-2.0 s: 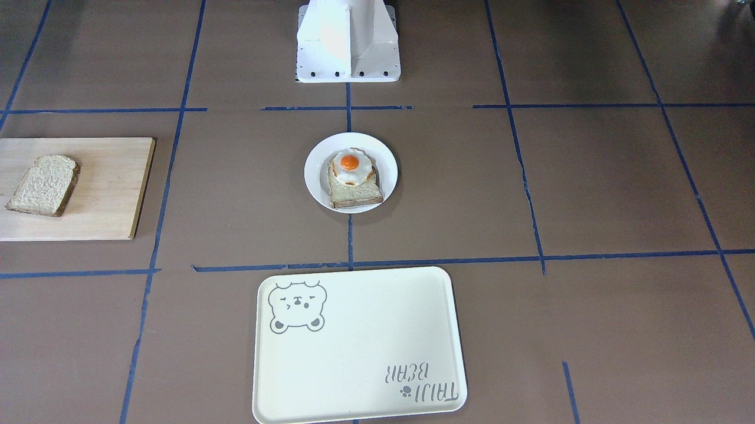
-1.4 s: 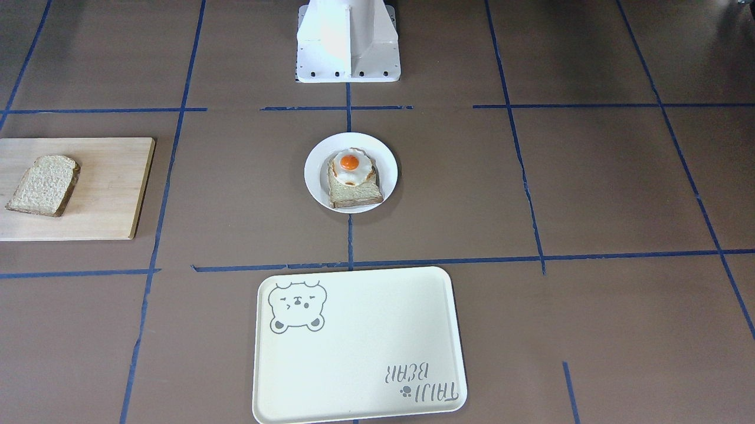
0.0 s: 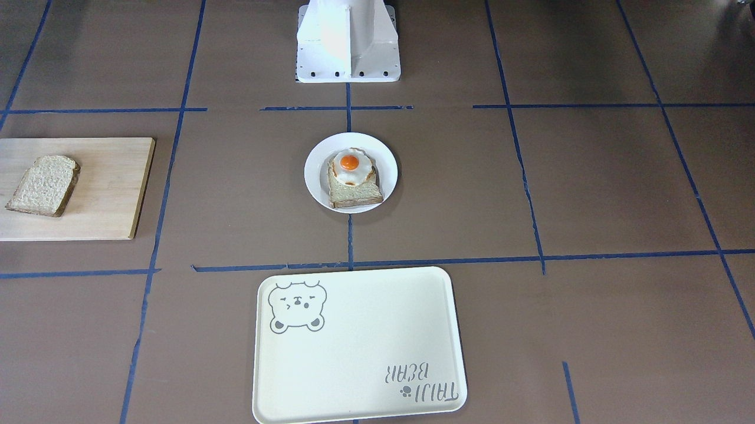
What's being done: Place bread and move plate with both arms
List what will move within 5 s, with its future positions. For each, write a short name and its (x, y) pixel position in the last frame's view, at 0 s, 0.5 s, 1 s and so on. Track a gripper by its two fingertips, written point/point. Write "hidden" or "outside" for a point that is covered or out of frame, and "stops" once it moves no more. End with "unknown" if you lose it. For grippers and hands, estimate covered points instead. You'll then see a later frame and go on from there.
robot's right gripper: outside outside outside outside (39, 175)/(4, 174) (42, 179)/(8, 177) (42, 181)/(10, 178) (41, 183)/(14, 181) (35, 184)/(23, 183) (34, 182)/(31, 182) (38, 173)/(35, 173)

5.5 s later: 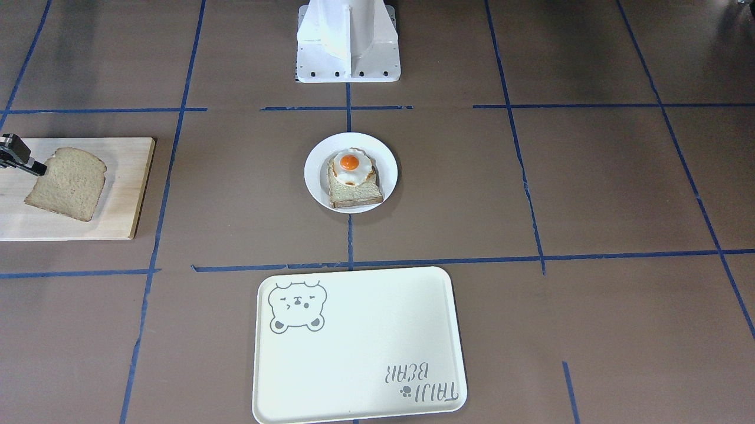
plain bread slice: (67, 184) (128, 191) (189, 197) (275, 177) (355, 158) (356, 165) (356, 169) stops
robot's left gripper: outside outside outside outside outside outside outside outside outside outside outside/(730, 150)
robot's right gripper: (45, 172)/(43, 173) (77, 187)/(77, 187) (169, 186)/(168, 187) (288, 159)/(287, 160) (334, 146)/(333, 146) (337, 154)/(337, 154) (333, 158)/(332, 158) (329, 162)/(329, 162) (335, 162)/(322, 169) (332, 162)/(300, 178) (286, 178)/(247, 191)

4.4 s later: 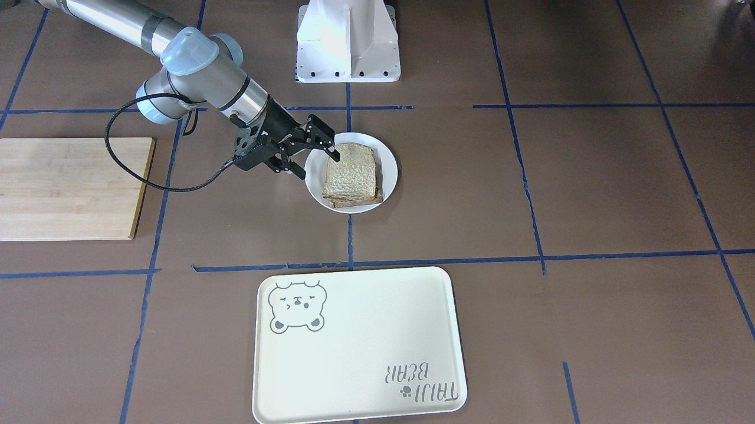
robot's left gripper: outside outside/(747, 142) (710, 167)/(671, 161) (616, 174)/(587, 168) (529, 174)/(511, 166) (469, 164)/(455, 155) (419, 169)/(405, 163) (407, 169)/(395, 166) (398, 165)/(388, 162) (388, 166)/(378, 163) (383, 166)/(376, 164)
robot's right gripper: (337, 160)/(307, 175) (302, 175)/(266, 189) (244, 178)/(198, 189) (180, 173)/(127, 182) (99, 167)/(43, 180) (65, 158)/(10, 174) (57, 156)/(3, 171) (55, 153)/(2, 169) (54, 151)/(1, 167) (50, 150)/outside (40, 151)/outside

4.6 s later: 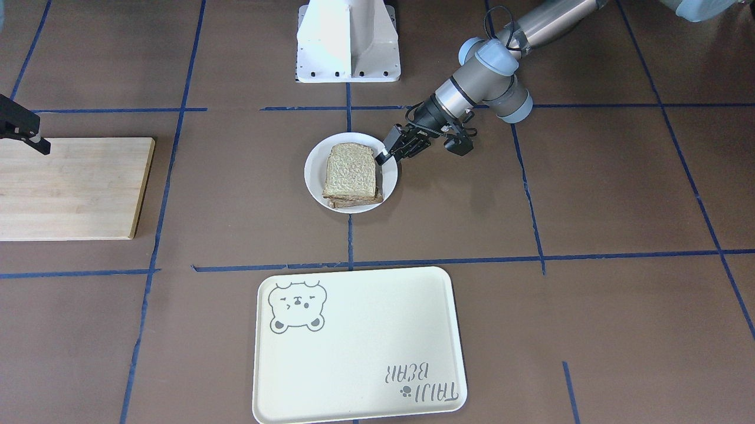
plain bread slice: (350, 172) (346, 170) (341, 169) (338, 174) (341, 207) (351, 264) (360, 322) (358, 341) (361, 344) stops
round white plate: (350, 172) (346, 170) (342, 168) (338, 172) (338, 203) (346, 256) (357, 313) (356, 331) (359, 335) stops
bread slice with fried egg: (354, 179) (350, 177) (346, 176) (343, 180) (346, 213) (356, 269) (366, 326) (364, 344) (367, 348) stops
robot's left gripper: (386, 166)/(377, 163) (381, 166)/(375, 164) (376, 162)/(374, 161) (367, 152)/(366, 151) (358, 165)/(358, 164) (371, 231)/(370, 231) (373, 282)/(373, 283) (372, 298)/(371, 300) (406, 302)/(392, 319) (483, 282)/(461, 303) (607, 244)/(578, 258)
robot's right gripper: (48, 150)/outside (38, 151)/outside (32, 151)/outside (28, 151)/outside (4, 152)/outside outside outside outside outside outside outside

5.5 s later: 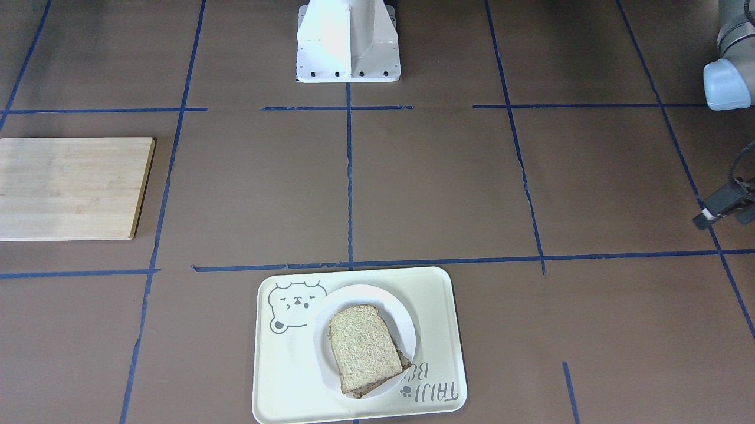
robot's left gripper: (739, 220)/(700, 224) outside outside outside outside stops

